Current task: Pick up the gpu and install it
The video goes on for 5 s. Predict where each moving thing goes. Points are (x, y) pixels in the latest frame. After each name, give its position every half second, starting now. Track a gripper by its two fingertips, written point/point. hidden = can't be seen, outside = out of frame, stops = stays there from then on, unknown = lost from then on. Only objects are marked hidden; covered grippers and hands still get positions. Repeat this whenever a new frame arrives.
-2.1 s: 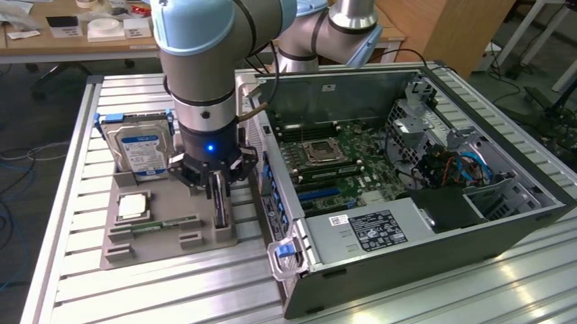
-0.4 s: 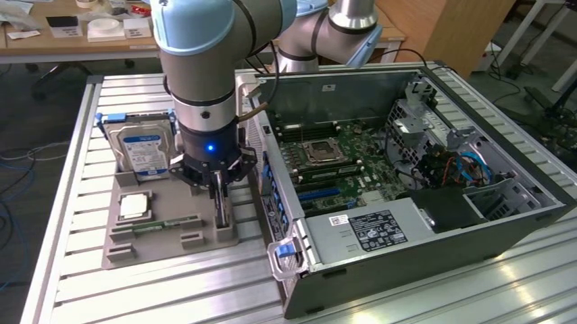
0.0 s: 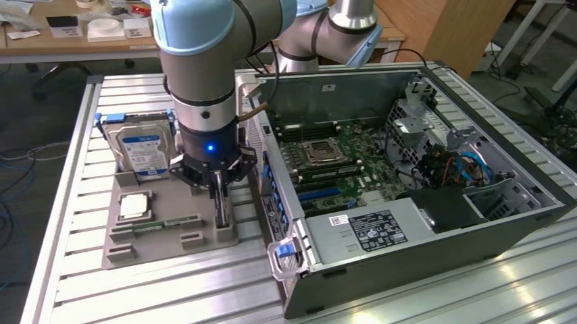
graphics card: (219, 193) (219, 193) (219, 193) (219, 193) (219, 191) (218, 189) (218, 187) (218, 184) (218, 182) stops
gripper: (224, 194)/(214, 195) (223, 194)/(213, 195) (223, 194)/(213, 195) (223, 193)/(213, 195) (223, 191)/(213, 193) (223, 188)/(213, 190) (223, 185)/(212, 186) (222, 181)/(212, 183) stops

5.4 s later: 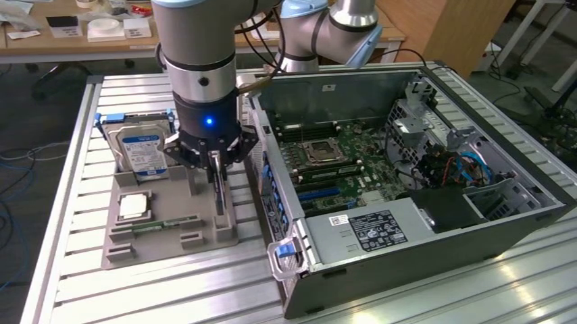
graphics card: (217, 177) (217, 176) (217, 173) (216, 169) (216, 165) (216, 160) (216, 156) (215, 152) (215, 147) (215, 142) (214, 137)
gripper: (222, 178)/(212, 179) (222, 176)/(212, 177) (222, 174)/(212, 175) (222, 169)/(211, 171) (222, 165)/(211, 166) (221, 161)/(210, 162) (221, 157)/(210, 158) (221, 153)/(209, 154) (220, 148)/(209, 149) (220, 142)/(208, 144) (220, 137)/(208, 138)

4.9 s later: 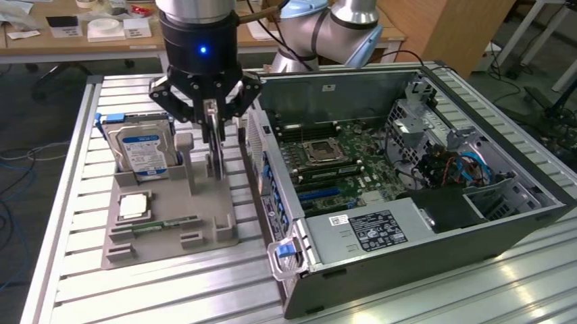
graphics card: (215, 138) (214, 132) (213, 127) (213, 123) (212, 119) (212, 114) (211, 109) stops
gripper: (220, 138)/(208, 139) (219, 132)/(207, 133) (219, 127)/(206, 129) (219, 124)/(206, 125) (218, 119)/(205, 120) (218, 115)/(205, 116) (218, 110)/(204, 111) stops

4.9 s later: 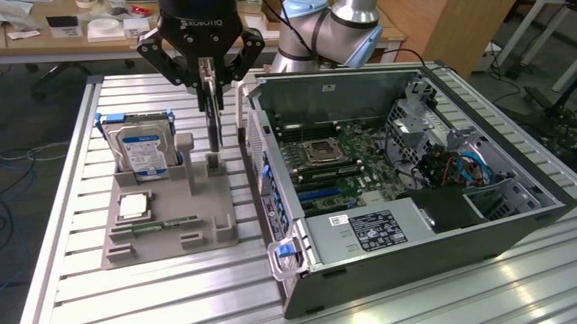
graphics card: (211, 105) (215, 105) (219, 104) (223, 104) (232, 103) (242, 102) (252, 102) (262, 101) (275, 100) (286, 100) (295, 99)
gripper: (217, 107)/(204, 108) (218, 107)/(204, 108) (221, 107)/(208, 108) (228, 106)/(215, 107) (236, 105)/(223, 106) (245, 104)/(232, 105) (255, 103)/(242, 104) (266, 102)/(254, 103) (277, 101)/(265, 102) (288, 100)/(276, 101) (297, 100)/(286, 100)

